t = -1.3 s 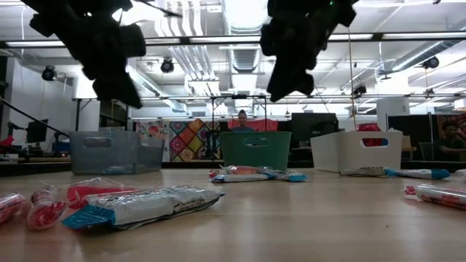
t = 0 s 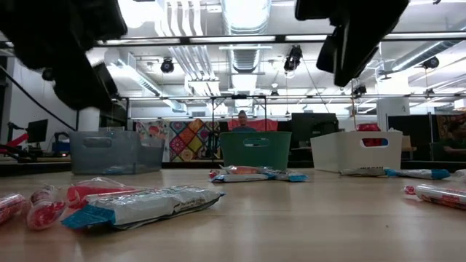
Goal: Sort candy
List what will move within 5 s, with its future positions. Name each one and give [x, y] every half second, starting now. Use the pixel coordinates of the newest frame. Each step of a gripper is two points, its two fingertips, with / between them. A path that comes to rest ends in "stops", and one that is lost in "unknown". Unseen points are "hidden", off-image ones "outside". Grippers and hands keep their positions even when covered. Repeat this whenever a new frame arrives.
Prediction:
red wrapped lollipop: [96, 193] [105, 190] [114, 187] [122, 183] [118, 164] [178, 58] [200, 42] [223, 25] [240, 13] [236, 20] [306, 81]
robot's left gripper: [108, 105]/[95, 84] [122, 147]/[107, 135] [117, 171]/[99, 164] [105, 190]/[94, 189] [110, 165]/[109, 165] [176, 63]/[176, 63] [206, 27]/[206, 27] [220, 21]/[220, 21] [240, 10]/[241, 9] [234, 15]/[240, 11] [203, 36]/[214, 30]
robot's right gripper: [344, 71]/[339, 82] [347, 71]/[343, 81] [355, 71]/[350, 81] [349, 74]/[345, 83] [314, 74]/[311, 80] [232, 3]/[234, 12] [230, 0]/[232, 9] [229, 1]/[232, 10] outside/[231, 7] [230, 3]/[230, 3] [293, 79]/[294, 79]

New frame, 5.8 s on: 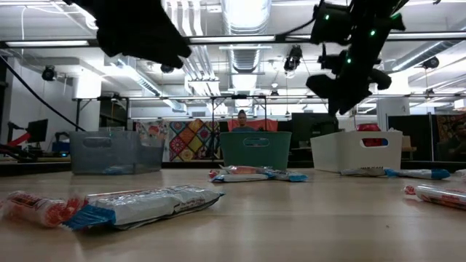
silver and blue snack bar: hidden hidden hidden hidden hidden hidden [119, 4] [135, 60] [119, 132] [116, 167] [116, 167]
robot's left gripper: [179, 62]/[186, 52] [14, 106]/outside outside outside outside outside outside [167, 43]/[169, 43] [125, 136]/[129, 138] [132, 130]/[140, 133] [172, 86]/[176, 84]
robot's right gripper: [331, 113]/[340, 112] [318, 81]/[326, 84] [312, 80]/[320, 83] [311, 80]/[319, 83] [311, 80]/[319, 83] [310, 79]/[318, 83] [290, 44]/[294, 50] [291, 48]/[295, 54] [291, 60]/[296, 64] [291, 57]/[296, 66] [350, 71]/[358, 92]

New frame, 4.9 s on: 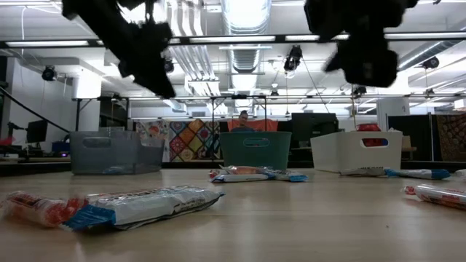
red and white candy roll: [441, 196] [441, 196] [443, 196] [412, 186] [332, 126] [256, 92] [251, 113] hidden hidden hidden hidden
robot's left gripper: [167, 98]/[172, 97] [174, 65]/[177, 62] [174, 67]/[177, 66] [174, 73]/[178, 71] [174, 79]/[178, 74] [162, 78]/[166, 67] [158, 95]/[163, 86] [156, 105]/[159, 96] [72, 86]/[35, 54] outside outside
robot's right gripper: [320, 45]/[326, 68] [429, 136]/[438, 139] [431, 193]/[442, 189] [392, 195]/[393, 195] [280, 104]/[280, 104] [256, 66]/[256, 66] [250, 98]/[251, 98] [248, 102]/[256, 104] [252, 67]/[260, 75] [260, 22]/[263, 41] [262, 20]/[265, 39]

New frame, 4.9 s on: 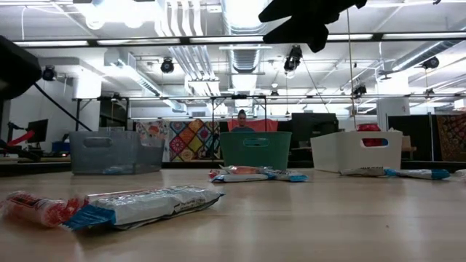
red and white candy roll: [39, 209] [39, 209] [39, 209] [55, 207] [60, 207] stops
red and white candy roll: hidden hidden hidden [4, 222] [1, 217] [85, 51] [137, 12] [161, 13] [166, 13] [204, 46] [241, 99]
robot's left gripper: outside [36, 130]/outside [17, 169]/outside [8, 201]/outside outside [85, 5]/[82, 3] [160, 3]/[160, 1] outside outside [174, 17]/[176, 6] [170, 23]/[172, 8]
robot's right gripper: [262, 20]/[265, 39] [262, 21]/[266, 40] [263, 23]/[267, 42] [263, 23]/[267, 42] [263, 23]/[267, 42] [236, 21]/[236, 41] outside outside outside [192, 33]/[193, 35] [253, 108]/[256, 108]

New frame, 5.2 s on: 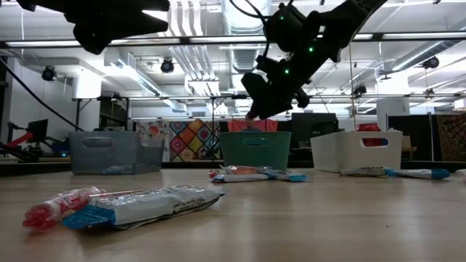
silver and blue snack bar: [418, 174] [418, 174] [418, 174] [418, 174] [414, 173] [406, 166] [382, 149] [337, 178] stops
robot's left gripper: [165, 24]/[167, 7] [157, 31]/[156, 16] [158, 43]/[157, 33] [174, 60]/[174, 54] [177, 56]/[177, 50] [180, 50]/[180, 43] [188, 43]/[185, 31] [207, 69]/[206, 57] [206, 65]/[203, 51] [201, 51]/[196, 33] [201, 50]/[197, 31]
robot's right gripper: [251, 115]/[260, 115] [249, 68]/[260, 83] [354, 79]/[365, 91] [420, 153]/[431, 144] [420, 183]/[430, 176] [416, 176]/[417, 176] [391, 127]/[391, 127] [342, 123]/[342, 123] [311, 149]/[311, 149] [318, 153]/[318, 153] [326, 168]/[327, 165]

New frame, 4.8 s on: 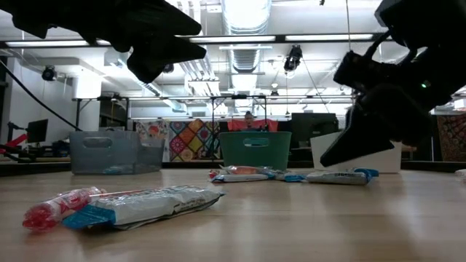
silver and blue snack bar: [337, 178] [337, 178] [335, 175] [328, 140] [282, 60] [281, 58] [280, 56] [279, 54] [187, 79] [133, 111] [111, 145]
robot's left gripper: [201, 50]/[197, 31] [201, 48]/[197, 28] [203, 45]/[199, 24] [210, 35]/[207, 13] [232, 50]/[237, 32] [254, 33]/[261, 14] [259, 38]/[260, 36] [259, 41]/[259, 41] [201, 68]/[202, 68] [117, 103]/[117, 103] [107, 121]/[112, 124]
robot's right gripper: [321, 162]/[322, 161] [336, 190]/[336, 184] [341, 201]/[341, 201] [323, 140]/[323, 140] [276, 58]/[276, 58] [268, 40]/[268, 40] [268, 41]/[269, 41] [268, 40]/[269, 41] [268, 42]/[274, 49] [268, 41]/[274, 49] [269, 41]/[276, 53]

